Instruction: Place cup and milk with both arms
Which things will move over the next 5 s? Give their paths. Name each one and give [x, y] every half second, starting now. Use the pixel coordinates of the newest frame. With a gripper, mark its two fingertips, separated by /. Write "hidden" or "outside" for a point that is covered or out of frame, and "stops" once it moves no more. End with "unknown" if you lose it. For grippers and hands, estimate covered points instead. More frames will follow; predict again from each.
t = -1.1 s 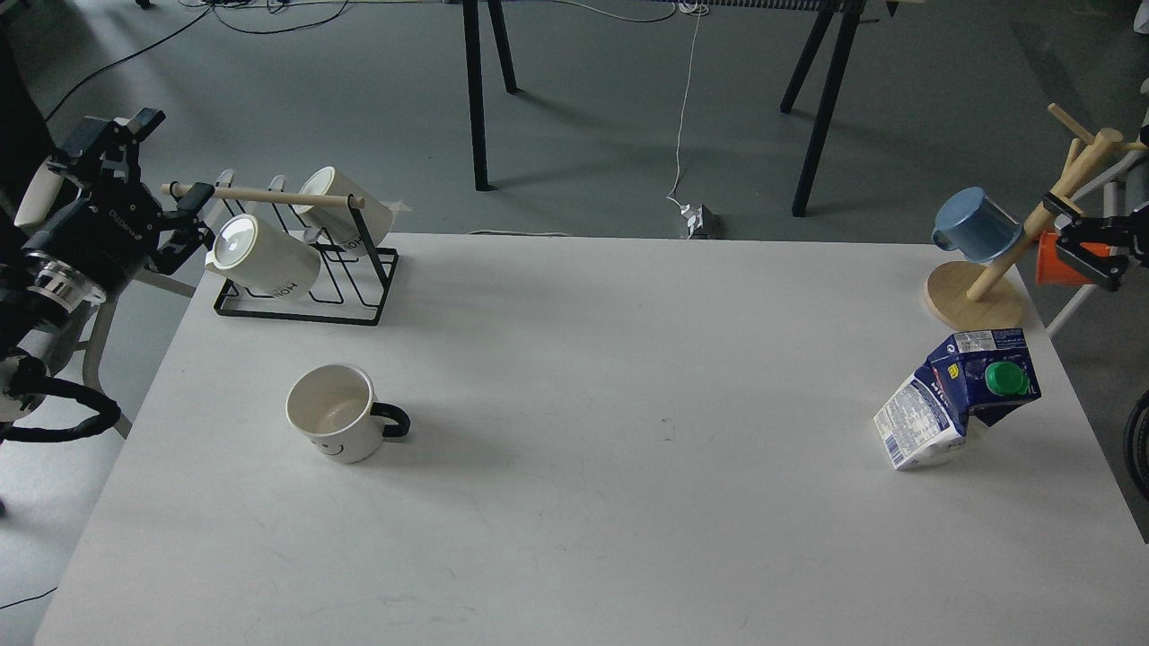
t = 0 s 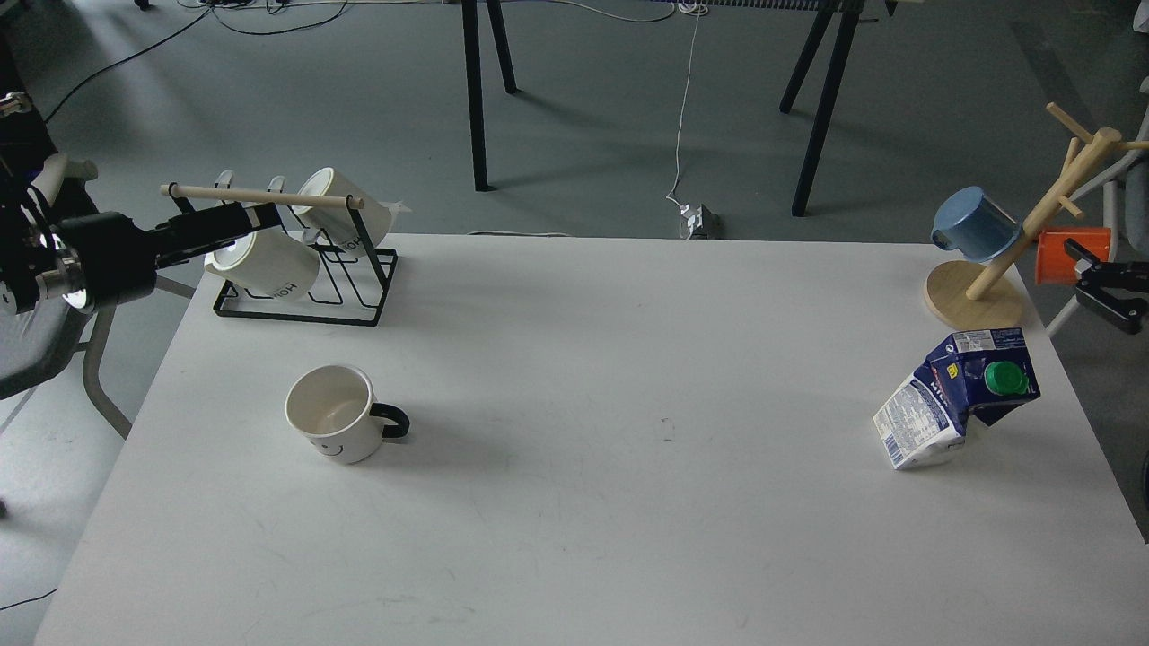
white mug with black handle: [343, 413] [343, 413] [350, 416] [363, 422] [407, 377] [502, 398] [596, 420] [600, 425] stops
robot's left gripper: [271, 216]/[225, 234] [328, 358]/[273, 329] [346, 394]/[302, 371] [333, 396]/[333, 396] [371, 324]/[371, 324] [558, 345]/[557, 344] [577, 383]/[567, 376] [588, 390]/[548, 366] [470, 196]/[445, 223] [270, 103]/[267, 153] [280, 130]/[275, 178]
robot's right gripper: outside/[1072, 241] outside/[1082, 251] outside/[1083, 255] outside/[1084, 268] outside/[1091, 270] outside outside outside outside outside/[1115, 495] [1068, 478]/[1001, 516]

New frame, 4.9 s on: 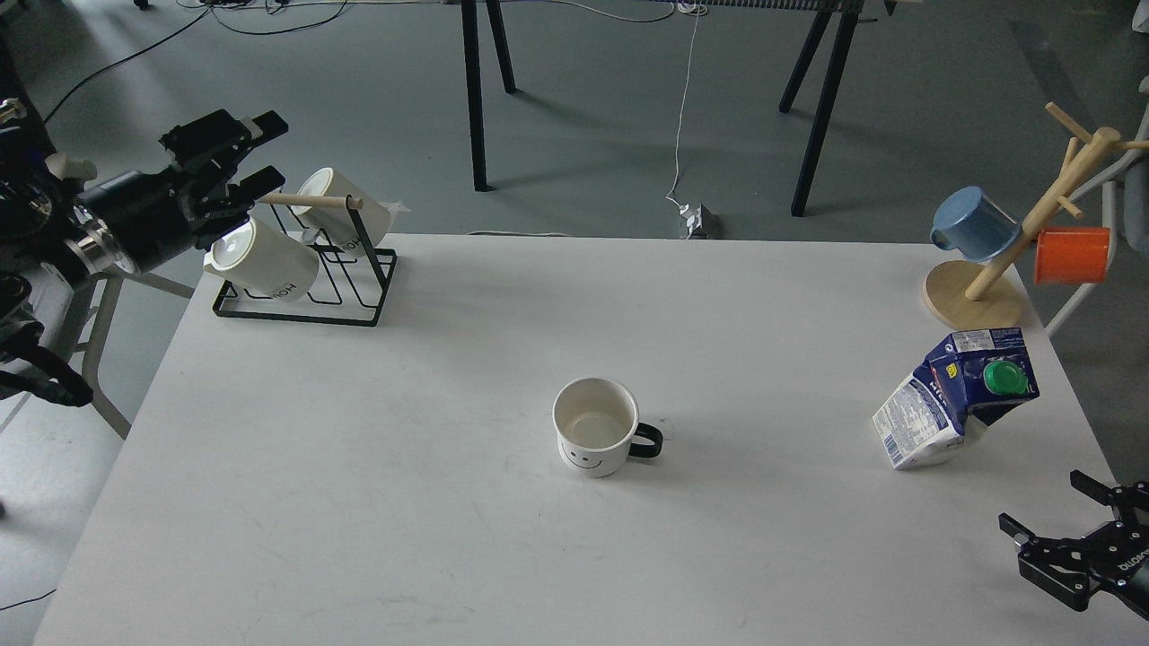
blue and white milk carton with green cap: [951, 397] [947, 395] [943, 393] [931, 384] [894, 371] [775, 357] [722, 378] [702, 384] stops
robot's left gripper: [280, 127]/[275, 176] [273, 149]/[268, 197] [265, 158]/[260, 206] [266, 177]/[260, 225] [269, 186]/[263, 233] [270, 194]/[264, 241] [272, 195]/[265, 242] [273, 194]/[266, 241] [272, 192]/[266, 240] [284, 195]/[283, 244] [277, 208]/[277, 258]
robot's right gripper: [1075, 485]/[1008, 522] [1019, 430]/[956, 473] [973, 405]/[911, 444] [942, 384]/[911, 398] [923, 362]/[898, 373] [753, 346]/[732, 362] [717, 371]/[689, 396] [739, 368]/[688, 414] [893, 432]/[837, 482] [1130, 252]/[1044, 304] [1108, 199]/[1026, 254]

